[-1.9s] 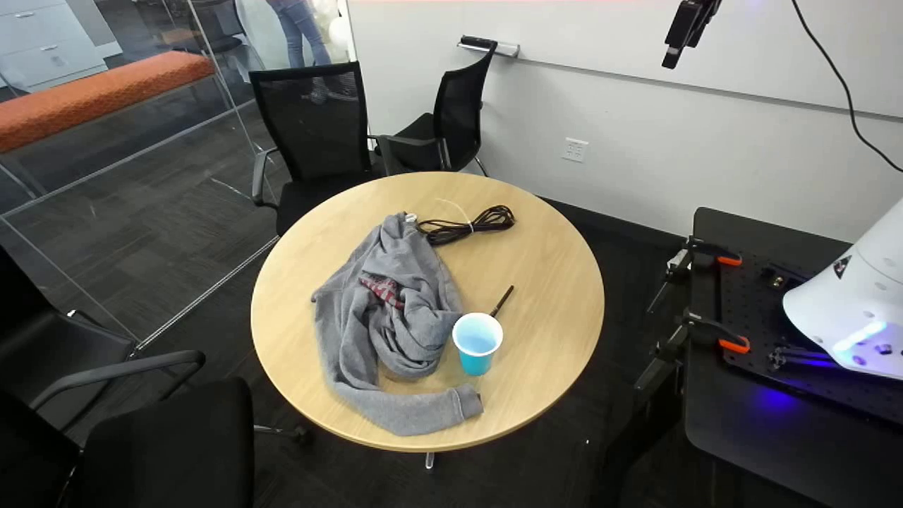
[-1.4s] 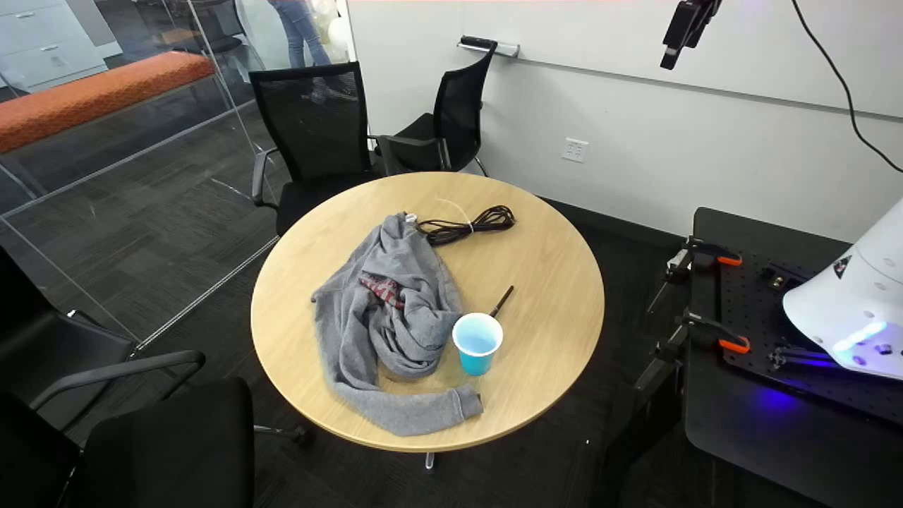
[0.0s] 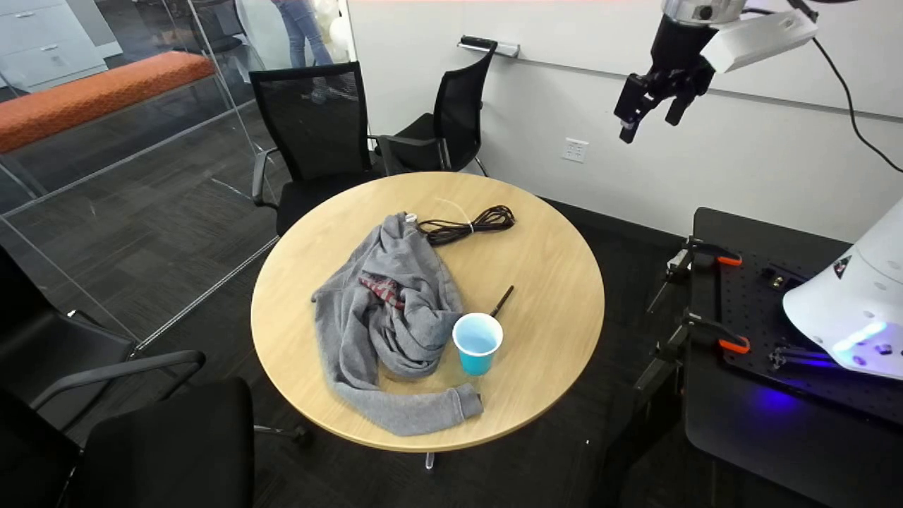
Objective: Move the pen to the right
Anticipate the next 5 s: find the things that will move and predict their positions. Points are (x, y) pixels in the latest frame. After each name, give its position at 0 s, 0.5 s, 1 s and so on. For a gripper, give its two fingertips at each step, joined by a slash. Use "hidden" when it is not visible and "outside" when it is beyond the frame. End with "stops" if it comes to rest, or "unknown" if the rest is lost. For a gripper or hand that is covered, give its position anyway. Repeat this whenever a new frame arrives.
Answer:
gripper: (668, 122)/(627, 138) (614, 173)/(571, 179) (581, 216)/(536, 220) (556, 252)/(511, 254) (552, 278)/(510, 277) (549, 282)/(507, 281) (547, 279)/(506, 274) (542, 289)/(503, 282) (533, 298)/(497, 286) (527, 299)/(494, 285) (520, 301)/(489, 287)

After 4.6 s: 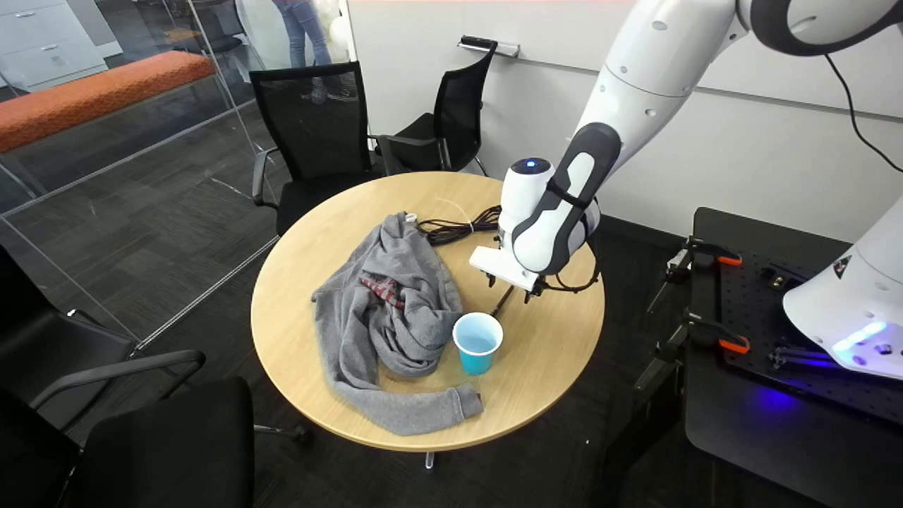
black pen: (501, 303) (501, 303) (500, 302) (498, 302) (497, 301) (501, 279) (505, 255) (496, 251) (488, 251) stops
gripper: (526, 298)/(494, 284) (518, 302)/(488, 288) (512, 305)/(488, 293) (502, 303)/(493, 299) (499, 300)/(495, 299) (504, 278)/(501, 276) (509, 252)/(505, 250) (500, 243)/(497, 241) (491, 252)/(489, 249) (488, 258)/(486, 255) (488, 258)/(485, 256)

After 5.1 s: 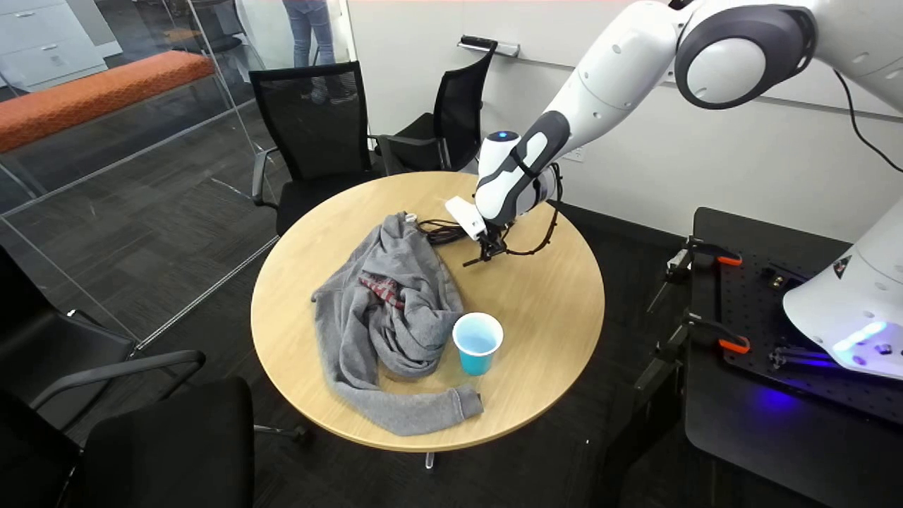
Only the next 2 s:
gripper: (487, 258)/(485, 256) (490, 263)/(481, 252) (494, 264)/(477, 241) (508, 256)/(490, 231) (524, 246)/(503, 220)

